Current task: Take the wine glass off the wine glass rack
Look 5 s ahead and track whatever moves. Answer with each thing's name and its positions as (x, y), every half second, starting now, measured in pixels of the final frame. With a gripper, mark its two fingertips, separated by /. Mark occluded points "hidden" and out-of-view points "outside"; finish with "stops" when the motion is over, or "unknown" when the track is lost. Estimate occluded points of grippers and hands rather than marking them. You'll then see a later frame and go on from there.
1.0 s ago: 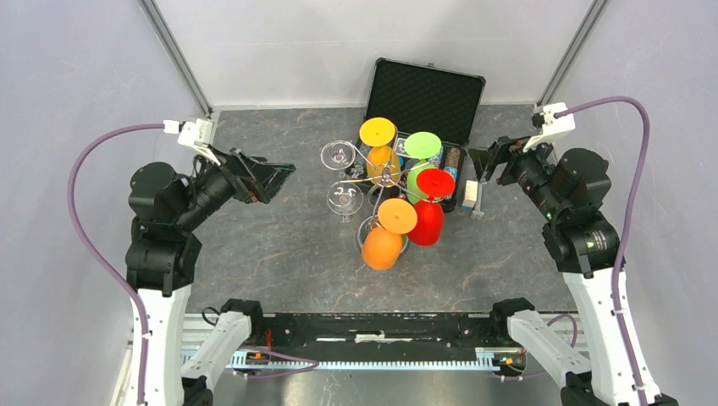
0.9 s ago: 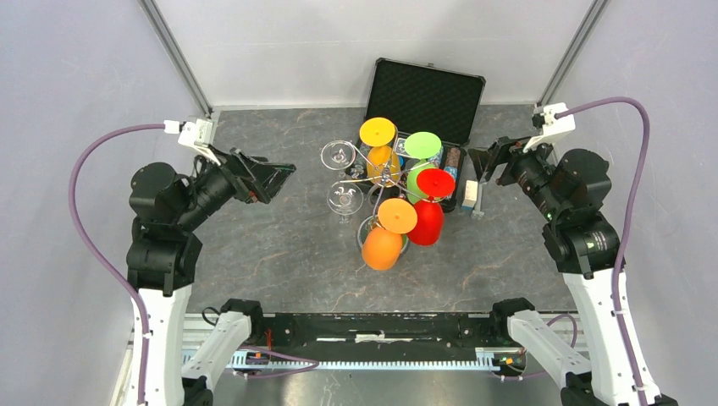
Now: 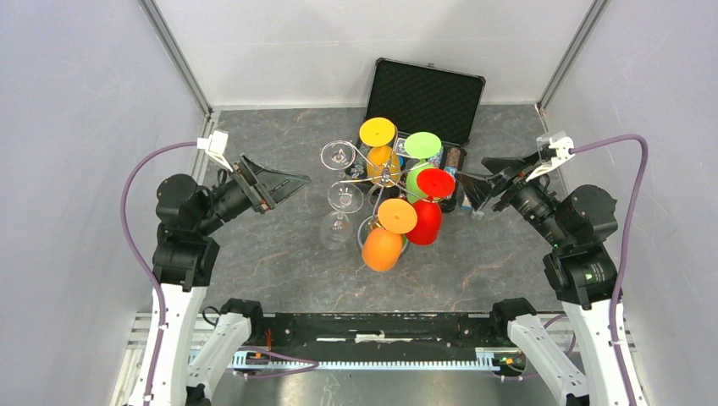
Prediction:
clear wine glass: (341, 214) (342, 212) (345, 202) (347, 202) (344, 203) (344, 202) (343, 202) (342, 202) (342, 201) (342, 200) (339, 195)
robot's left gripper: (300, 182)/(309, 177) (319, 202)/(328, 195) (324, 205)/(334, 196) (331, 207)/(339, 198) (330, 203)/(334, 198) (328, 200)/(330, 198) (334, 202)/(338, 197) (332, 202)/(332, 202) (333, 200)/(333, 200) (330, 195)/(330, 195) (326, 184)/(326, 184)
robot's right gripper: (457, 171)/(482, 158) (460, 167)/(486, 155) (462, 163)/(489, 153) (459, 163)/(485, 155) (461, 160)/(488, 154) (464, 161)/(491, 156) (467, 162)/(495, 158) (473, 161)/(501, 160) stops

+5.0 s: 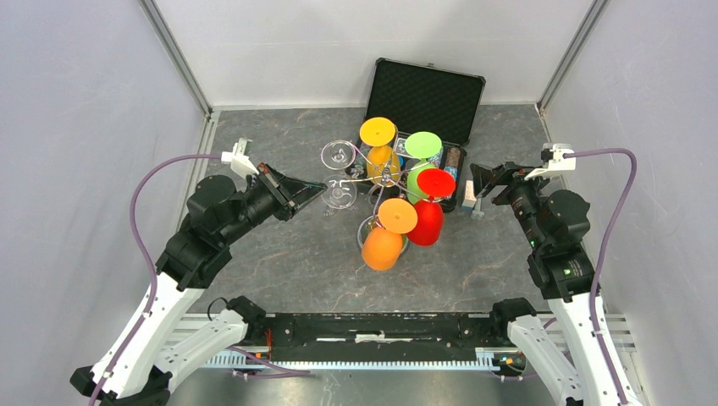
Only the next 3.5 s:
clear wine glass: (339, 195) (339, 194) (341, 193) (347, 193) (350, 197) (353, 200) (350, 206) (349, 209)
robot's left gripper: (325, 184)/(325, 184) (323, 184)/(323, 184) (330, 177)/(330, 177) (340, 176)/(340, 176) (346, 177)/(346, 177) (345, 184)/(345, 184) (341, 193)/(341, 193) (335, 198)/(335, 198)
robot's right gripper: (473, 163)/(502, 163) (472, 163)/(500, 163) (463, 167)/(490, 164) (458, 171)/(484, 165) (452, 172)/(477, 162) (440, 189)/(460, 168) (435, 222)/(443, 184) (407, 215)/(409, 178)

